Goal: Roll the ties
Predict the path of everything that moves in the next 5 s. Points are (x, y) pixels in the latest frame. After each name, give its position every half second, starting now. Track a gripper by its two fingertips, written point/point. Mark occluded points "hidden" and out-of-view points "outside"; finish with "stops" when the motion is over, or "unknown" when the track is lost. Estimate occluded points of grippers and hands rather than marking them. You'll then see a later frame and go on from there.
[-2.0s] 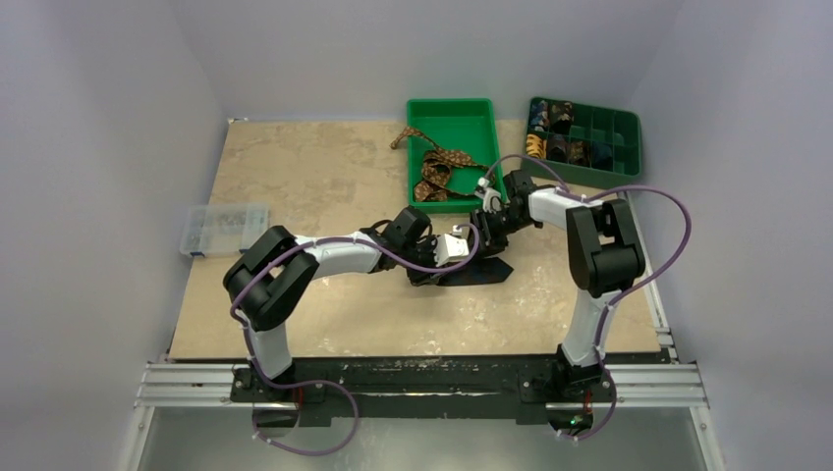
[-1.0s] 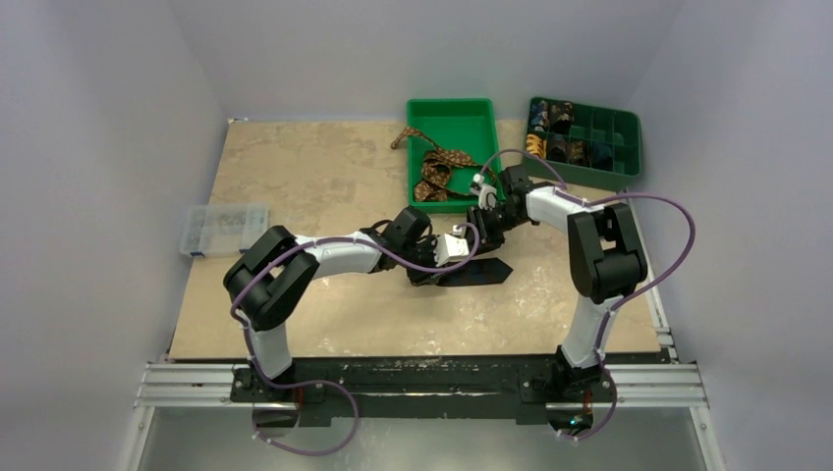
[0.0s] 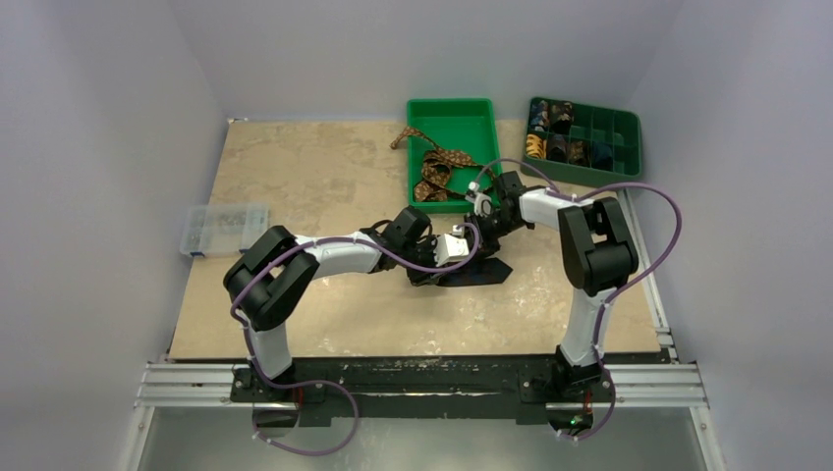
robot's left gripper: (435, 268)/(436, 279) (434, 268)/(437, 278) (434, 268)/(436, 279) (433, 266)/(436, 276) (432, 265)/(434, 276) (432, 266)/(434, 276) (432, 266)/(434, 276) (434, 263)/(438, 281) (444, 260)/(448, 279) (453, 257)/(459, 276) (458, 261)/(462, 274)

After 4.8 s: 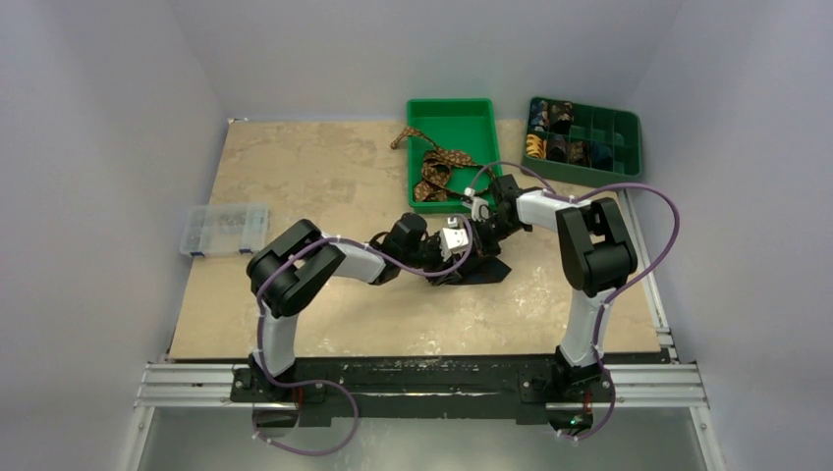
robot's right gripper: (461, 271)/(461, 271) (467, 266)/(471, 266) (471, 254)/(480, 257) (463, 262)/(463, 262) (477, 273)/(477, 273) (478, 276)/(478, 276) (474, 275)/(474, 275) (476, 260)/(484, 261) (470, 267)/(470, 267) (476, 270)/(476, 270) (480, 266)/(498, 271)

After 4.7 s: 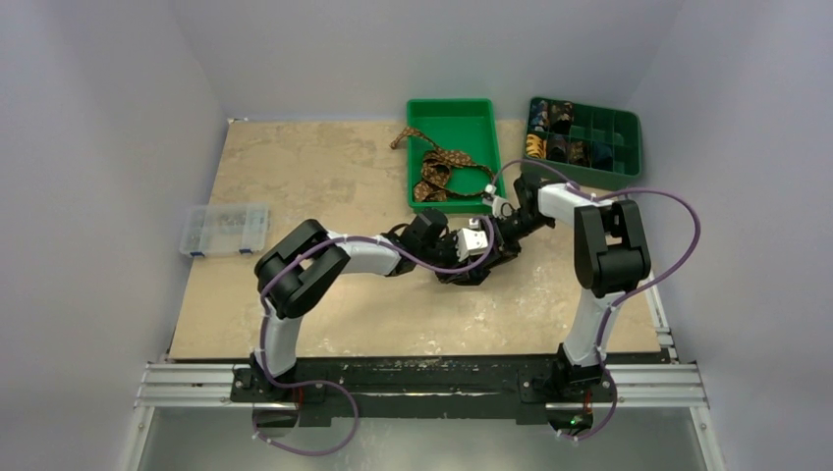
robot's left gripper: (467, 264)/(470, 276) (466, 264)/(468, 276) (465, 264)/(467, 276) (463, 260)/(466, 276) (459, 256)/(464, 289) (461, 255)/(466, 289) (465, 261)/(468, 287) (465, 268)/(467, 284) (462, 244)/(469, 278) (459, 248)/(465, 281) (462, 257)/(465, 287)

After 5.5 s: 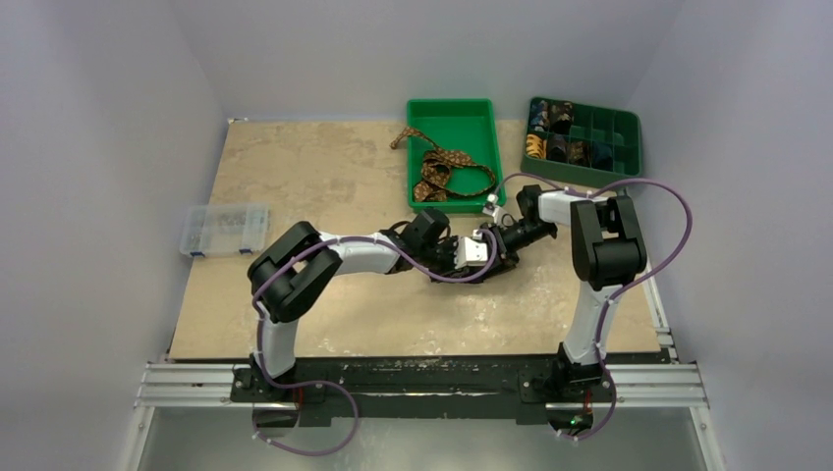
black tie: (474, 268) (473, 267) (470, 267) (469, 267) (469, 269) (469, 270) (466, 269) (467, 269) (465, 268) (460, 266) (455, 265)
robot's right gripper: (471, 275)/(478, 278) (464, 270)/(473, 276) (466, 272)/(466, 272) (466, 273)/(466, 273) (466, 279)/(466, 279) (466, 275)/(472, 281) (470, 260)/(478, 265) (457, 263)/(469, 269) (455, 263)/(466, 270) (450, 269)/(451, 269) (450, 269)/(451, 270)

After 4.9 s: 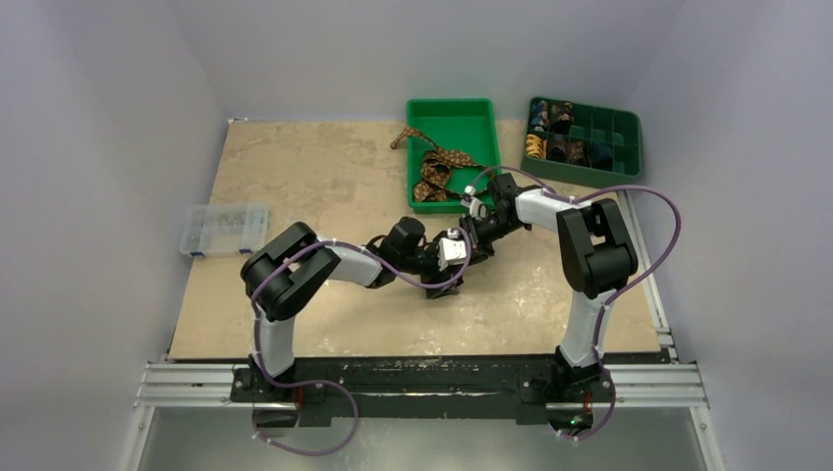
robot's left gripper: (455, 263)/(459, 289) (445, 270)/(446, 282) (448, 269)/(450, 279) (452, 267)/(454, 278) (452, 265)/(455, 277) (445, 259)/(452, 287) (433, 257)/(440, 281) (443, 265)/(445, 272) (447, 265)/(448, 269) (450, 264)/(451, 268) (446, 253)/(452, 274)

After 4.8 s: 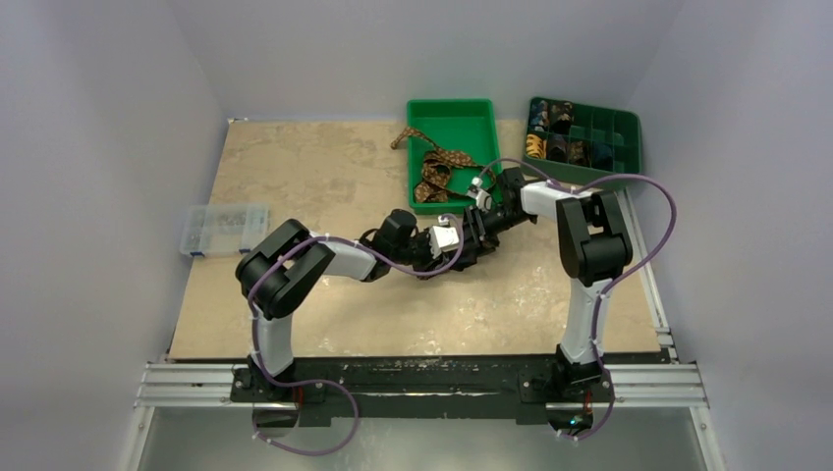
robot's left gripper: (448, 258)/(451, 271) (438, 251)/(446, 278) (438, 247)/(446, 280) (439, 245)/(443, 280) (445, 249)/(446, 282) (453, 252)/(454, 276) (455, 256)/(455, 273) (462, 259)/(462, 273) (467, 267)/(469, 280) (458, 260)/(463, 284) (440, 247)/(449, 280)
robot's right gripper: (452, 258)/(458, 261) (449, 257)/(455, 260) (451, 265)/(455, 267) (451, 266)/(456, 268) (451, 266)/(455, 267) (451, 266)/(455, 267) (453, 266)/(458, 268) (453, 265)/(465, 268) stops

